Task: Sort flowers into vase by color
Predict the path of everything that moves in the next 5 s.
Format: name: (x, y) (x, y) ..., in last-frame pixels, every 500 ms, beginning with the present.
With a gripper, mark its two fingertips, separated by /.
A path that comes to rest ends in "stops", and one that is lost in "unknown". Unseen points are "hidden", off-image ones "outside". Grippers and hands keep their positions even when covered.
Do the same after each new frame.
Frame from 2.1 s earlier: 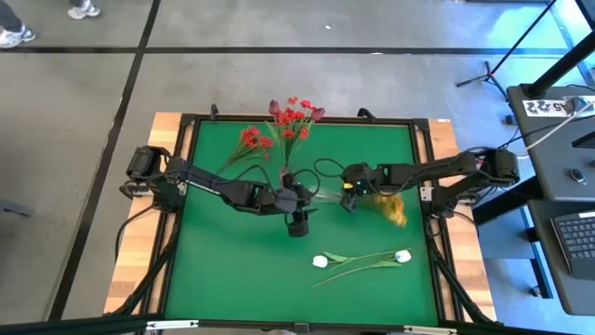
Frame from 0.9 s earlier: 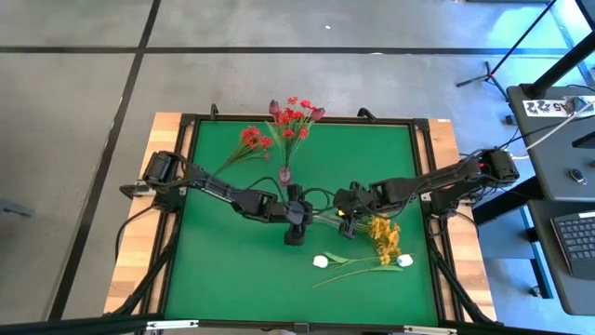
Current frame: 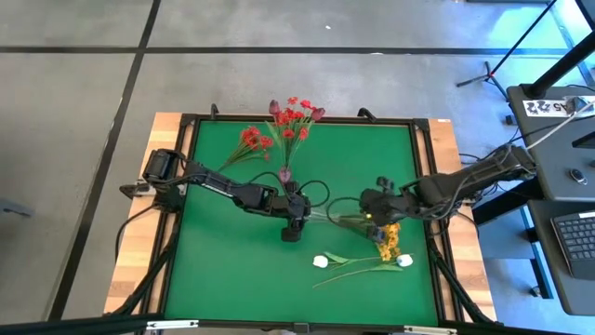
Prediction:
clear glass vase: (312, 216) (312, 221) (315, 223) (319, 223) (318, 221) (319, 226) (319, 228) stops
robot's left gripper: (307, 208)/(307, 222) (305, 213)/(304, 227) (312, 214)/(311, 229) (314, 218)/(312, 232) (312, 216)/(311, 229) (306, 225)/(305, 235) (307, 228)/(306, 235) (313, 224)/(311, 238) (321, 235)/(317, 250) (313, 228)/(312, 241) (316, 225)/(316, 237)
robot's right gripper: (360, 212)/(361, 211) (370, 228)/(373, 213) (368, 230)/(371, 213) (365, 230)/(368, 213) (364, 230)/(368, 213) stops

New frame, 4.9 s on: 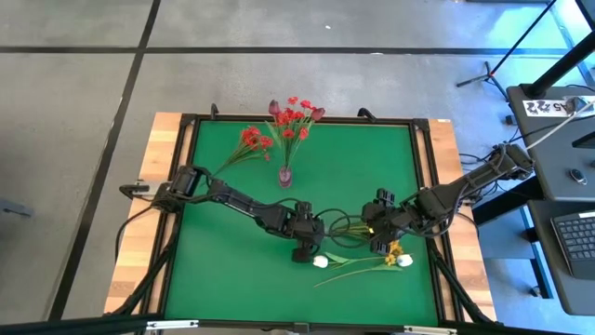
yellow flower bunch: (378, 234) (384, 231) (391, 231) (397, 232) (402, 226) (402, 213) (382, 193) (343, 177) (328, 178) (335, 190) (338, 193)
clear glass vase: (322, 232) (325, 230) (328, 229) (333, 228) (336, 226) (334, 221) (314, 211) (293, 206) (289, 207) (296, 213) (299, 215)
robot's left gripper: (315, 226)/(314, 238) (326, 226)/(326, 238) (332, 226)/(333, 238) (340, 227)/(341, 240) (345, 217)/(347, 230) (348, 215)/(350, 228) (324, 204)/(326, 217) (306, 198)/(308, 211) (302, 199)/(302, 213) (310, 205)/(308, 219) (311, 208)/(308, 222)
robot's right gripper: (362, 234)/(365, 217) (367, 233)/(370, 215) (373, 236)/(374, 218) (374, 233)/(376, 215) (376, 221)/(378, 200) (399, 231)/(399, 208) (408, 221)/(410, 197) (410, 217)/(413, 193) (398, 227)/(402, 205) (358, 238)/(359, 217) (338, 222)/(334, 202)

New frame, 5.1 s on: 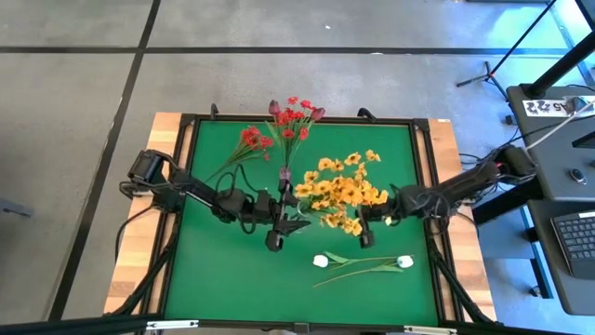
yellow flower bunch: (338, 194) (343, 196) (347, 198) (346, 196) (343, 193) (336, 187) (338, 174) (346, 162) (349, 159) (348, 162) (348, 164)
clear glass vase: (299, 216) (304, 217) (308, 218) (311, 217) (315, 214) (320, 207) (329, 197) (337, 187) stops
robot's left gripper: (312, 208)/(309, 222) (318, 211)/(316, 225) (318, 211)/(316, 225) (319, 212)/(317, 226) (318, 204)/(319, 225) (303, 200)/(308, 221) (295, 199)/(303, 220) (300, 199)/(306, 217) stops
robot's right gripper: (332, 223)/(328, 203) (314, 227)/(311, 206) (310, 221)/(307, 201) (304, 219)/(301, 205) (304, 217)/(302, 205) (311, 202)/(312, 190) (318, 187)/(320, 177) (328, 175)/(332, 166) (331, 174)/(336, 166) (332, 180)/(337, 170) (331, 181)/(336, 170)

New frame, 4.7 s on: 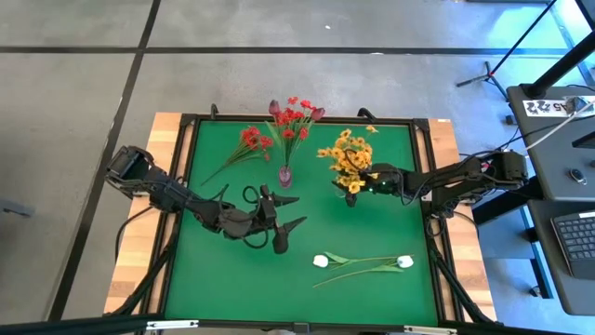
robot's left gripper: (300, 200)/(306, 218) (301, 200)/(307, 218) (301, 201)/(307, 219) (301, 202)/(307, 219) (301, 202)/(307, 219) (301, 201)/(307, 218) (301, 201)/(306, 219) (300, 202)/(306, 219) (300, 204)/(306, 221) (301, 209)/(306, 226) (301, 213)/(305, 230)
robot's right gripper: (331, 180)/(337, 170) (331, 182)/(336, 171) (331, 183)/(335, 173) (334, 182)/(338, 169) (340, 182)/(346, 165) (351, 190)/(355, 173) (366, 216)/(364, 202) (375, 225)/(370, 207) (380, 259)/(372, 240) (370, 284)/(364, 268) (368, 285)/(366, 271)

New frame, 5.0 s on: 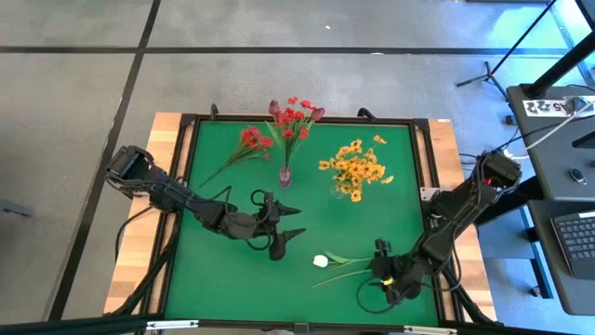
white tulip: (375, 268) (375, 268) (375, 268) (376, 267) (373, 265) (366, 258) (352, 243) (348, 239) (344, 235) stops
robot's left gripper: (301, 213)/(305, 230) (300, 215)/(304, 232) (300, 215)/(304, 232) (300, 215)/(304, 232) (302, 224)/(304, 240) (314, 225)/(315, 244) (323, 232)/(322, 249) (324, 227)/(324, 244) (321, 227)/(321, 244) (321, 232)/(321, 238) (320, 235)/(320, 235)
robot's right gripper: (368, 285)/(366, 271) (374, 277)/(374, 266) (375, 274)/(374, 267) (374, 273)/(374, 266) (379, 269)/(379, 269) (369, 255)/(369, 254) (351, 241)/(351, 240) (346, 234)/(346, 232) stops

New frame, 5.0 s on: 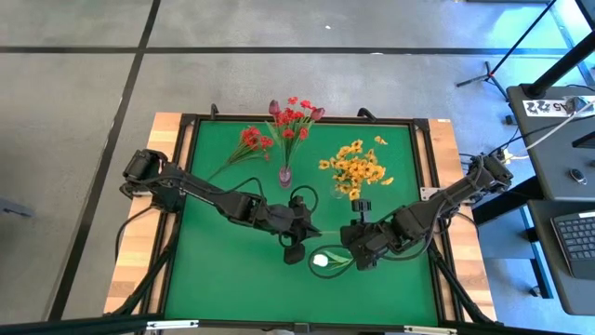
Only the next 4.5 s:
white tulip: (345, 233) (347, 212) (350, 191) (358, 187) (366, 195) (374, 203) (377, 206) (388, 194) (409, 172) (403, 166)
robot's left gripper: (320, 235)/(320, 235) (318, 226)/(318, 226) (309, 213)/(309, 213) (316, 193)/(316, 193) (318, 205)/(318, 205) (329, 211)/(329, 211) (332, 212)/(332, 212) (332, 206)/(332, 212) (312, 186)/(315, 202) (297, 178)/(301, 193)
robot's right gripper: (346, 235)/(346, 232) (346, 246)/(345, 228) (375, 246)/(377, 224) (360, 267)/(361, 246) (360, 225)/(361, 203) (346, 216)/(344, 194) (341, 211)/(341, 204) (340, 204)/(340, 203) (370, 175)/(370, 175) (383, 175)/(383, 175)

